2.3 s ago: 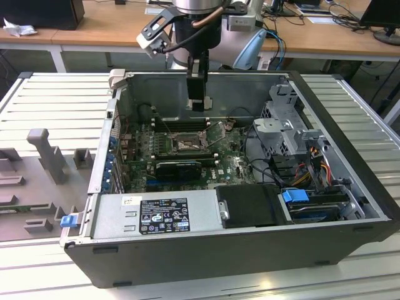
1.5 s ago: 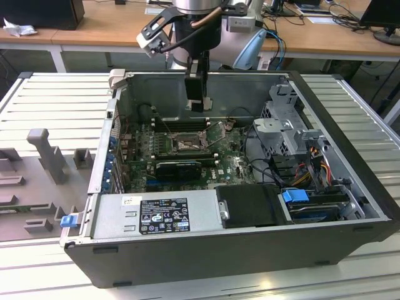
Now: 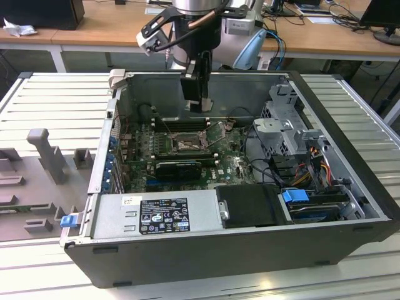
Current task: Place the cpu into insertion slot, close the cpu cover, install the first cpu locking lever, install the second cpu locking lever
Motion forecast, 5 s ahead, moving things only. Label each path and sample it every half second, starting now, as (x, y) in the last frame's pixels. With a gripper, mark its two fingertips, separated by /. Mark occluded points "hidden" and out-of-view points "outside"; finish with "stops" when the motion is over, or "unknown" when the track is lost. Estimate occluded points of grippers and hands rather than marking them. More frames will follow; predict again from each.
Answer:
silver CPU chip: (199, 105) (199, 105) (199, 106) (199, 106) (199, 107) (199, 108) (199, 109) (198, 113) (197, 115) (195, 118) (194, 121)
gripper: (197, 113)/(202, 100) (196, 113)/(203, 101) (195, 114)/(204, 102) (195, 114)/(203, 103) (196, 115)/(202, 102) (198, 116)/(200, 103) (200, 116)/(198, 103) (199, 119)/(197, 106) (198, 122)/(195, 109) (197, 126)/(194, 113) (195, 130)/(193, 117)

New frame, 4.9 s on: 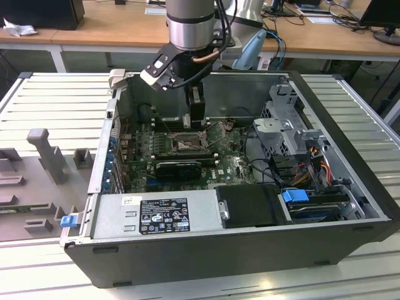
silver CPU chip: (194, 121) (193, 123) (192, 125) (190, 127) (189, 130) (188, 133) (188, 134) stops
gripper: (195, 129)/(193, 116) (194, 132)/(192, 119) (193, 133)/(191, 120) (191, 136)/(189, 123) (190, 139)/(188, 126) (189, 143)/(187, 130) (189, 146)/(187, 133) (187, 147)/(186, 135) stops

